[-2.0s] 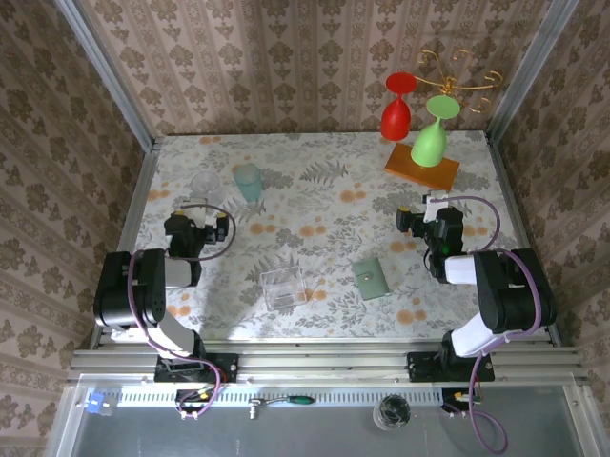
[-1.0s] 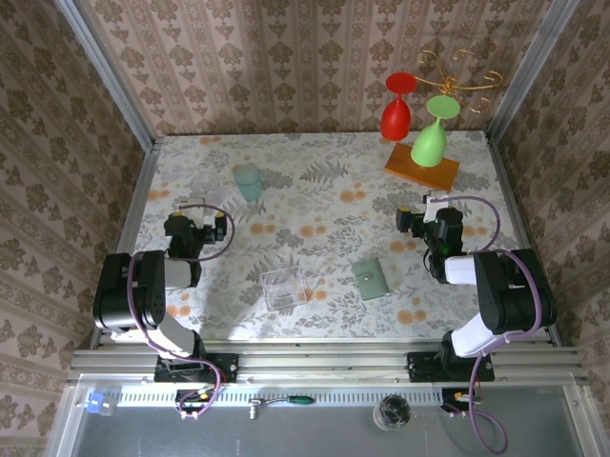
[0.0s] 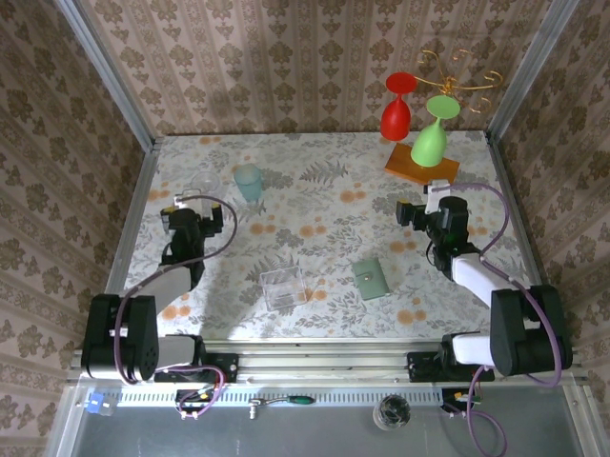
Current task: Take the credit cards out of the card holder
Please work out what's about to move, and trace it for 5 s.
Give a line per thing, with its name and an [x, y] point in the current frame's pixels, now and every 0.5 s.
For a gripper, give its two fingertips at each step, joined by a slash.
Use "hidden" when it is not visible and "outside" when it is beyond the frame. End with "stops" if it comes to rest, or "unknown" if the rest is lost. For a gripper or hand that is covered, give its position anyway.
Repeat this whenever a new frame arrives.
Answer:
clear plastic tray: [284, 288] [284, 288] [284, 288] [284, 288] [284, 288] [284, 288] [284, 288] [286, 289] [288, 286] [314, 241] [322, 224]
robot's left gripper: [175, 208]/[211, 206] [183, 204]/[218, 199] [184, 195]/[219, 193] [181, 201]/[217, 202] [174, 198]/[211, 198] stops
robot's right gripper: [403, 201]/[436, 199] [369, 215]/[394, 213] [326, 243]/[347, 241] [302, 265]/[313, 263] [298, 269]/[306, 268] [299, 273]/[306, 271] [299, 273]/[304, 272] [300, 273]/[303, 272] [303, 270]/[303, 270] [331, 234]/[331, 234] [345, 189]/[345, 189]

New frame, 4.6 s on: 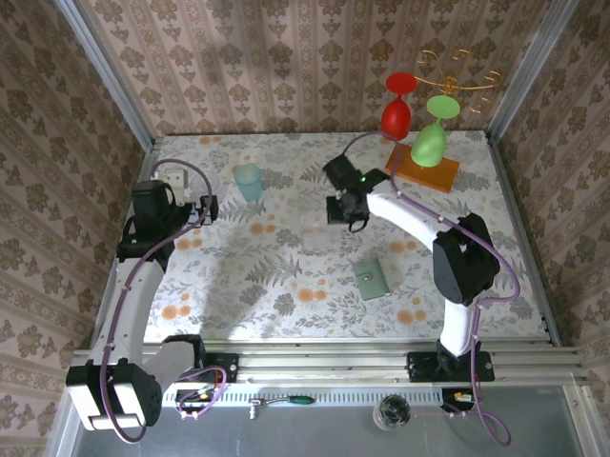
clear plastic tray: [320, 230] [322, 222] [324, 214] [325, 208] stops
green card holder: [371, 279] [371, 279] [371, 279] [371, 279] [371, 279] [371, 279] [372, 279] [377, 276] [383, 274] stops
robot's right gripper: [339, 218]/[339, 218] [344, 191]/[344, 191] [343, 195]/[345, 195] [342, 195]/[345, 195] [345, 198]/[349, 199] [358, 226]/[366, 226] [356, 252]/[385, 256] [337, 259]/[366, 261] [324, 284]/[353, 283] [348, 281]/[378, 282] [370, 268]/[402, 271]

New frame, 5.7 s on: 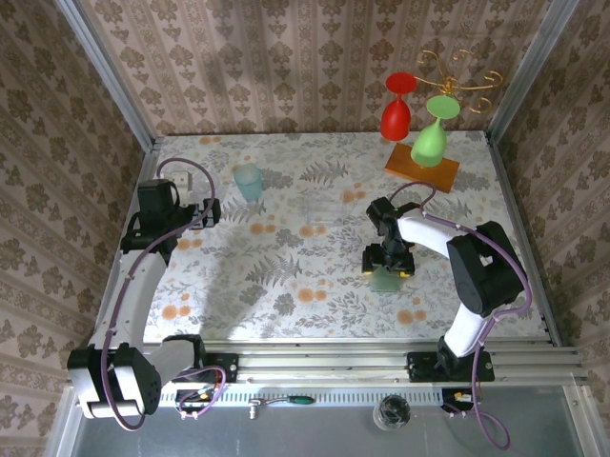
green card holder: [385, 272] [364, 268] [334, 271] [323, 272] stops
robot's left gripper: [176, 205]/[212, 204] [175, 204]/[211, 203] [177, 201]/[214, 202] [183, 202]/[221, 206] [183, 203]/[221, 207] [187, 204]/[224, 209] [210, 216]/[243, 215] [259, 245]/[281, 238] [285, 253]/[298, 247] [295, 265]/[301, 261] [300, 265]/[302, 263]
robot's right gripper: [370, 272]/[398, 274] [354, 267]/[380, 268] [318, 271]/[344, 270] [309, 273]/[335, 271] [308, 273]/[335, 270] [307, 271]/[335, 269] [309, 269]/[334, 267] [322, 267]/[337, 265] [321, 265]/[333, 264] [323, 265]/[332, 265] [320, 269]/[329, 268]

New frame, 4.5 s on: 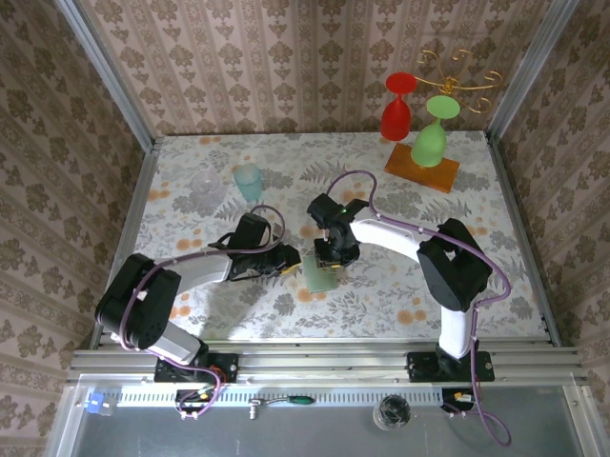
robot's left gripper: [296, 265]/[301, 261] [300, 266]/[303, 264] [306, 266]/[307, 265] [314, 269]/[314, 269] [312, 271]/[312, 271] [314, 272]/[314, 271] [315, 272]/[315, 272] [314, 271]/[315, 270] [312, 269]/[316, 267] [309, 266]/[314, 264] [306, 261]/[310, 259]
robot's right gripper: [323, 265]/[332, 265] [320, 269]/[329, 268] [321, 270]/[328, 269] [325, 269]/[325, 269] [327, 268]/[327, 268] [331, 265]/[331, 265] [351, 261]/[351, 261] [348, 261]/[350, 261] [342, 265]/[349, 266] [336, 267]/[341, 267] [335, 267]/[340, 268]

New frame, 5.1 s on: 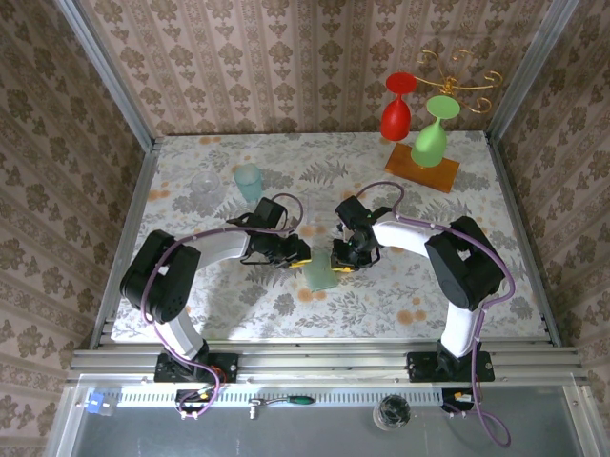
green card holder: [319, 270] [319, 270] [331, 266] [325, 265] [319, 264] [314, 263] [318, 263] stops
robot's left gripper: [305, 261]/[310, 259] [302, 259]/[307, 257] [294, 252]/[298, 250] [288, 251]/[292, 248] [282, 255]/[286, 253] [294, 262]/[295, 262] [298, 262]/[298, 262] [293, 263]/[293, 263] stops
robot's right gripper: [335, 267]/[340, 268] [338, 268]/[340, 268] [348, 260]/[349, 260] [347, 252]/[347, 252] [323, 248]/[324, 248] [340, 249]/[340, 249] [353, 259]/[354, 259] stops

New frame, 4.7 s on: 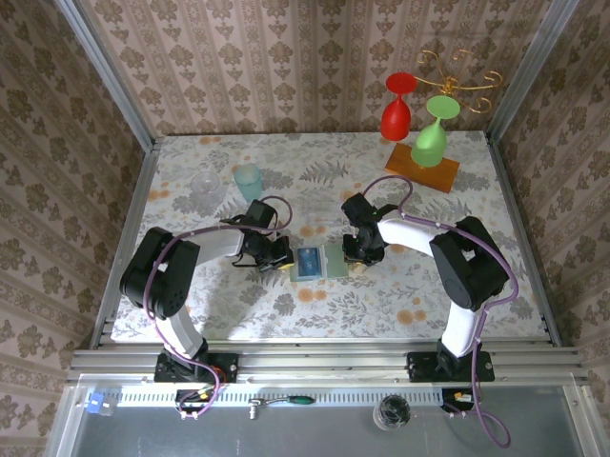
robot's left gripper: [291, 263]/[291, 263] [291, 264]/[291, 264] [291, 264]/[291, 264] [291, 264]/[291, 264] [292, 264]/[292, 263] [297, 255]/[297, 255] [301, 254]/[301, 254] [301, 254]/[302, 253] [301, 254]/[301, 254] [300, 254]/[300, 254] [299, 261]/[299, 261]
robot's right gripper: [351, 260]/[355, 260] [353, 260]/[355, 260] [354, 260]/[355, 260] [361, 259]/[367, 260] [363, 260]/[372, 260] [364, 256]/[374, 257] [345, 247]/[357, 248] [338, 257]/[354, 258] [334, 255]/[347, 256] [333, 254]/[345, 255] [314, 251]/[323, 253]

